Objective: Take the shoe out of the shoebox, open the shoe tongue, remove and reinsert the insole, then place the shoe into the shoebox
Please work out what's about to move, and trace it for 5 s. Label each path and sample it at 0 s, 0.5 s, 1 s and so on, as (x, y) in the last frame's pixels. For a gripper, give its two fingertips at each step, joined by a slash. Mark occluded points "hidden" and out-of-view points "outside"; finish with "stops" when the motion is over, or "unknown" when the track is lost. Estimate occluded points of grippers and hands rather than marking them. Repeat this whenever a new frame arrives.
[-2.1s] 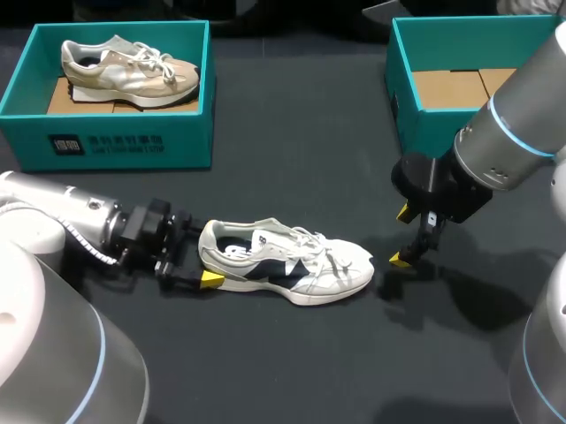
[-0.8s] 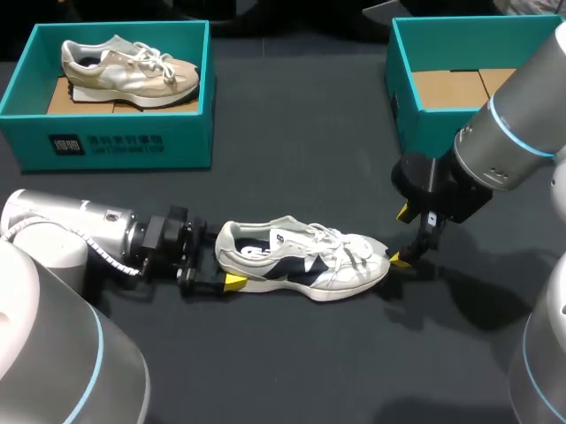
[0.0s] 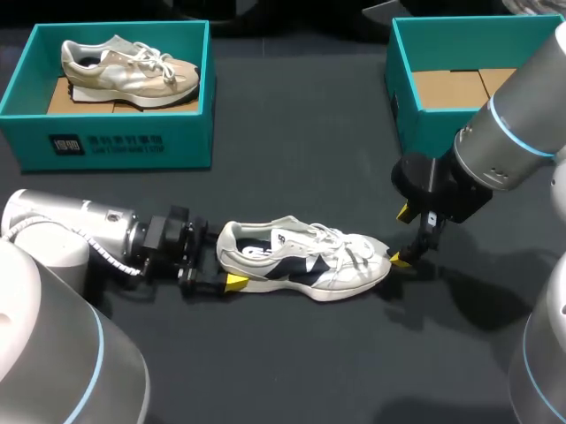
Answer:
robot's right gripper: (394, 264)/(401, 226) (373, 263)/(390, 229) (312, 243)/(352, 223) (299, 234)/(348, 219) (286, 228)/(340, 225) (279, 227)/(332, 227) (271, 234)/(321, 232) (264, 247)/(313, 239) (269, 253)/(315, 239) (277, 254)/(319, 237) (293, 245)/(316, 235)

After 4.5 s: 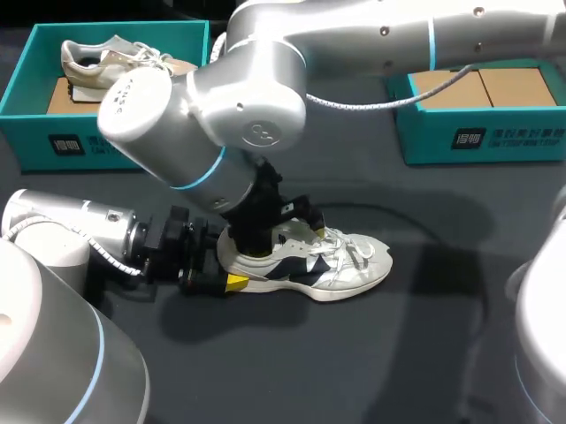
robot's right gripper: (277, 254)/(319, 237) (293, 245)/(316, 235) (301, 243)/(317, 237) (331, 233)/(333, 233) (364, 232)/(366, 232) (374, 234)/(386, 234) (369, 239)/(395, 241) (363, 239)/(412, 239) (348, 224)/(401, 213) (303, 200)/(338, 180) (268, 219)/(270, 217)

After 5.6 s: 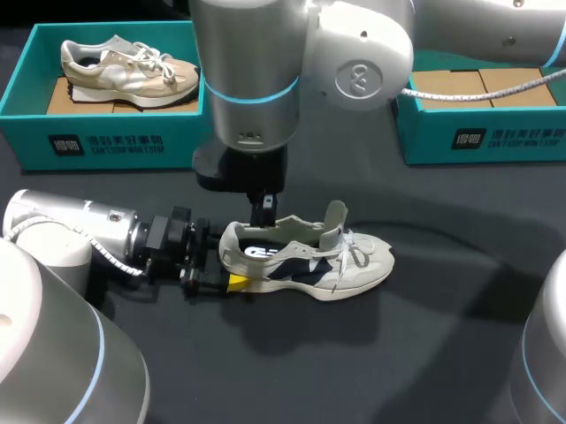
robot's right gripper: (267, 231)/(267, 231) (271, 237)/(271, 237) (273, 243)/(273, 243) (269, 246)/(270, 246) (267, 250)/(267, 249) (267, 251)/(267, 251) (282, 255)/(282, 255) (293, 259)/(296, 246) (292, 269)/(298, 247) (295, 267)/(298, 256) (299, 265)/(300, 263)

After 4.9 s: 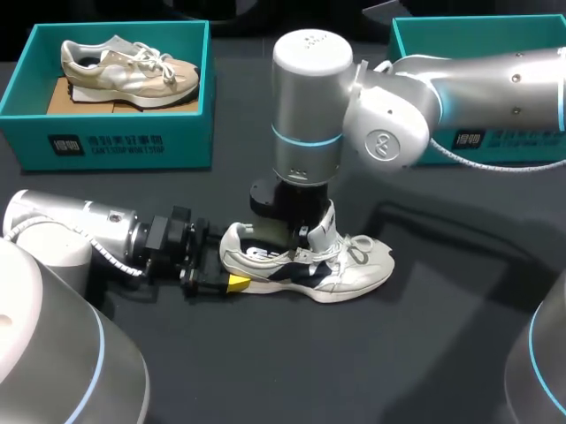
black insole with white logo: (309, 262) (309, 261) (311, 257) (306, 251) (290, 247) (284, 245) (283, 245) (283, 245) (283, 245) (284, 243) (272, 238)
robot's right gripper: (299, 264)/(300, 262) (297, 266)/(298, 265) (308, 256)/(308, 254) (306, 243)/(306, 241) (281, 239)/(281, 237) (276, 242)/(272, 232) (279, 240)/(274, 210) (267, 238)/(267, 216) (258, 246)/(260, 227) (253, 247)/(254, 241) (234, 238)/(234, 236)

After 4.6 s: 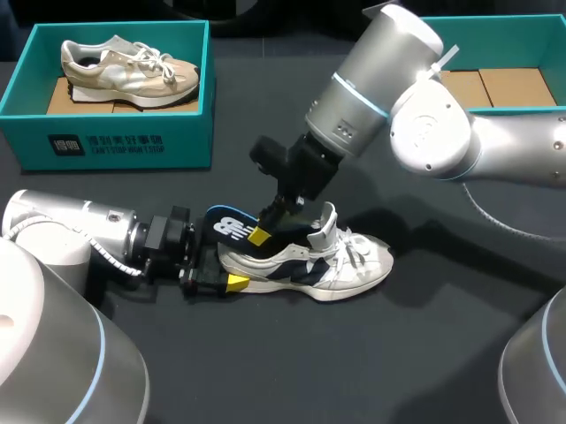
black insole with white logo: (284, 243) (269, 237) (254, 225) (239, 202) (247, 184) (273, 173) (306, 178) (340, 183) (351, 186) (363, 189) (368, 191)
robot's right gripper: (252, 245)/(252, 242) (232, 237)/(232, 235) (209, 222)/(209, 221) (210, 196)/(210, 195) (213, 156)/(213, 155) (238, 143)/(238, 142) (291, 148)/(290, 147) (324, 157)/(324, 156) (347, 165)/(347, 164) (356, 166)/(355, 165) (354, 165)/(353, 164)

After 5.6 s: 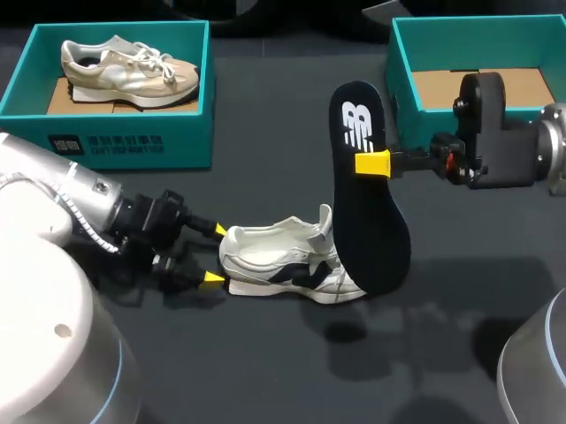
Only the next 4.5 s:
white and navy sneaker: (305, 261) (305, 261) (305, 261) (305, 261) (305, 261) (305, 261) (305, 261) (305, 261) (303, 258) (294, 253)
robot's left gripper: (229, 245)/(223, 282) (223, 239)/(215, 275) (234, 233)/(230, 269) (238, 233)/(237, 272) (244, 230)/(243, 269) (266, 201)/(266, 241) (290, 212)/(291, 249) (293, 234)/(295, 253) (296, 240)/(296, 241) (291, 230)/(290, 231)

